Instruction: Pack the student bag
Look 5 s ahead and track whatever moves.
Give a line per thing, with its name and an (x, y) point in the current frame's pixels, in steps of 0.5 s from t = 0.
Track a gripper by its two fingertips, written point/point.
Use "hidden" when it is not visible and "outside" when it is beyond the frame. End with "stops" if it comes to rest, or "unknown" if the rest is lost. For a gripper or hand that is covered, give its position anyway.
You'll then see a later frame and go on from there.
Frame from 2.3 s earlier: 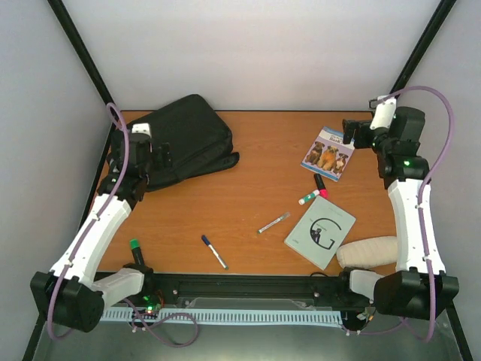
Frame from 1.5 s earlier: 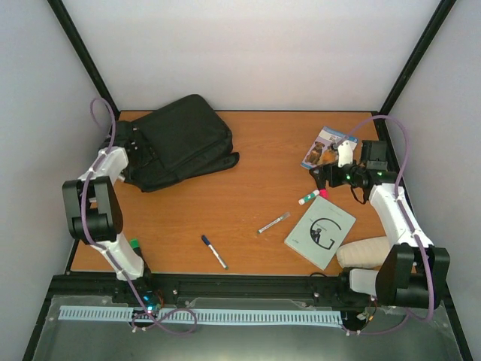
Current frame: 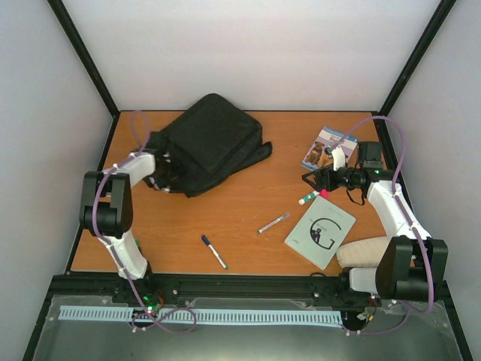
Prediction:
black backpack: (210, 145) (216, 146) (222, 147) (227, 148) (228, 155) (226, 159) stops
robot's left gripper: (171, 183)/(186, 174) (190, 175)/(213, 168) (165, 146)/(187, 136) (177, 159)/(194, 149) (191, 187)/(209, 179) (190, 197)/(209, 188) (179, 193)/(201, 183) (221, 183)/(243, 181) (266, 203)/(284, 211) (271, 212)/(286, 222) (292, 211)/(308, 221)
robot's right gripper: (303, 177)/(318, 171) (302, 178)/(317, 172) (284, 178)/(296, 172) (261, 179)/(273, 174) (257, 171)/(270, 167) (256, 171)/(270, 167) (279, 158)/(297, 153) (326, 194)/(346, 186) (337, 224)/(355, 210) (344, 232)/(360, 215) (343, 232)/(359, 216)

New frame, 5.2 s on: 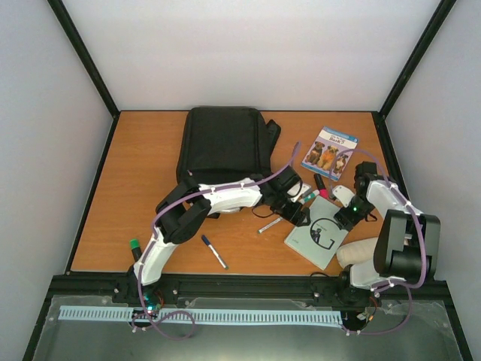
pale green book with letter G: (320, 232) (320, 232) (320, 232) (319, 230) (315, 224) (314, 220) stops
green and white glue stick: (309, 197) (309, 197) (309, 197) (306, 194) (295, 182) (281, 167) (278, 163) stops
black highlighter with pink cap: (321, 186) (321, 186) (321, 186) (320, 185) (316, 182) (309, 178) stops
robot's left gripper: (294, 216)/(310, 224) (292, 221)/(307, 229) (290, 223)/(305, 230) (291, 223)/(307, 230) (290, 225)/(306, 230) (289, 224)/(306, 229) (268, 178)/(286, 180) (285, 208)/(303, 207) (284, 220)/(301, 217) (291, 222)/(309, 216) (295, 216)/(311, 209)
robot's right gripper: (341, 227)/(357, 213) (331, 204)/(347, 195) (348, 222)/(365, 203) (353, 232)/(365, 211) (338, 215)/(353, 199) (333, 200)/(352, 189) (332, 187)/(351, 179) (329, 210)/(340, 205) (328, 213)/(335, 210) (327, 213)/(332, 211) (324, 212)/(331, 210)

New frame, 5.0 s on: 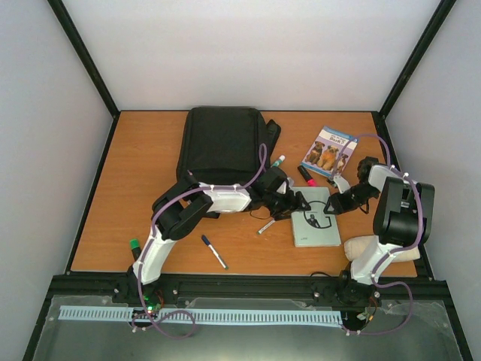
pale green book with letter G: (314, 217) (312, 215) (309, 213) (303, 212) (294, 213) (271, 221) (270, 219) (271, 217) (270, 212) (266, 212) (225, 197)
robot's left gripper: (295, 216)/(311, 210) (296, 214)/(302, 212) (299, 207)/(308, 203) (301, 205)/(305, 204) (287, 204)/(290, 205) (264, 210)/(267, 213) (263, 207)/(265, 210) (260, 209)/(263, 218) (249, 219)/(252, 228) (247, 219)/(249, 223) (214, 208)/(219, 210)
robot's right gripper: (324, 212)/(331, 210) (323, 213)/(331, 211) (321, 215)/(330, 212) (319, 214)/(328, 211) (323, 195)/(333, 183) (297, 212)/(296, 196) (291, 209)/(290, 204) (290, 207)/(289, 203) (289, 202)/(288, 198) (287, 194)/(285, 186) (283, 174)/(284, 165)

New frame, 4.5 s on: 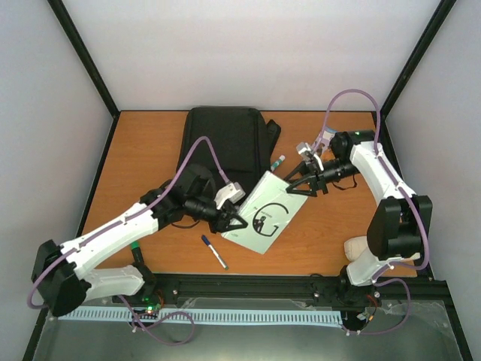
black backpack: (226, 159) (226, 159) (226, 159) (226, 159) (226, 159) (226, 155) (226, 150) (227, 147) stops
pale green book with letter G: (265, 212) (222, 196) (177, 175) (170, 170) (169, 169) (172, 175) (182, 183) (195, 181) (205, 176) (216, 195) (221, 193)
robot's left gripper: (245, 221)/(247, 225) (207, 204)/(212, 206) (167, 187)/(173, 185) (164, 178)/(168, 175) (163, 182)/(168, 179) (163, 186)/(168, 183) (174, 198)/(177, 195) (188, 205)/(191, 203) (192, 188)/(195, 187) (205, 214)/(208, 212) (214, 215)/(217, 213)
robot's right gripper: (287, 190)/(285, 181) (282, 172)/(284, 163) (248, 185)/(252, 173) (236, 197)/(239, 183) (231, 199)/(233, 186) (230, 186)/(230, 185) (229, 156)/(229, 155) (230, 144)/(230, 143) (231, 140)/(231, 140) (231, 139)/(232, 138) (233, 149)/(234, 148)

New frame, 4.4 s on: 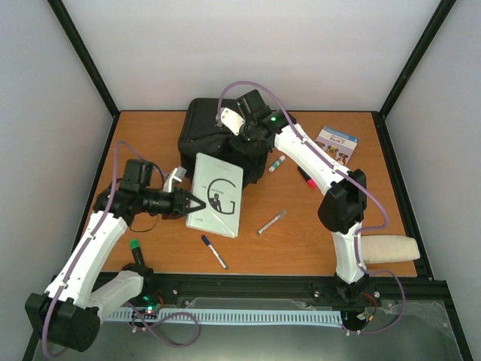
pale green book with letter G: (215, 196) (220, 193) (225, 191) (226, 185) (226, 179) (226, 172) (223, 169) (217, 171) (218, 171) stops
robot's left gripper: (202, 208)/(205, 206) (213, 215)/(216, 213) (211, 199)/(213, 197) (212, 193)/(214, 190) (210, 199)/(211, 197) (214, 182)/(215, 179) (211, 178)/(213, 174) (186, 177)/(199, 167) (186, 208)/(195, 200) (196, 209)/(201, 204) (202, 198)/(203, 197)
robot's right gripper: (232, 139)/(232, 138) (232, 147)/(232, 146) (233, 150)/(233, 149) (232, 147)/(232, 146) (231, 148)/(231, 147) (229, 150)/(229, 149) (230, 153)/(230, 153) (229, 153)/(229, 153) (228, 156)/(228, 155) (227, 157)/(227, 156) (226, 160)/(227, 159)

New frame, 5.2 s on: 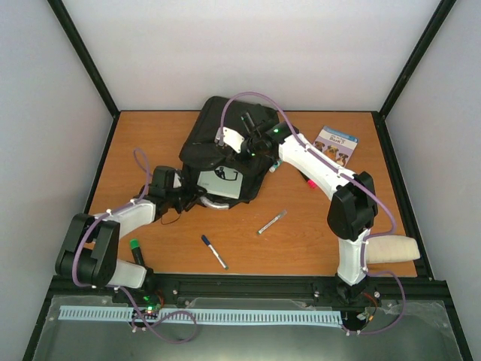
pale green book with letter G: (223, 168) (223, 169) (223, 170) (224, 168) (231, 161) (234, 159) (233, 157) (236, 152) (235, 154) hidden hidden
green and white glue stick: (277, 163) (278, 164) (278, 164) (280, 165) (283, 168) stops
robot's left gripper: (200, 198)/(206, 191) (195, 201)/(199, 197) (201, 195)/(201, 195) (207, 192)/(207, 192) (213, 177)/(213, 177) (213, 176)/(213, 176) (212, 195)/(212, 195) (230, 179)/(230, 179) (230, 186)/(230, 186) (196, 209)/(207, 202) (199, 193)/(218, 186)
robot's right gripper: (227, 160)/(227, 160) (227, 160)/(227, 159) (226, 160)/(227, 159) (224, 162)/(224, 162) (223, 169)/(223, 168) (223, 164)/(223, 163) (212, 160)/(212, 160) (214, 161)/(214, 160) (218, 169)/(219, 167) (241, 193)/(244, 180) (309, 156)/(320, 149)

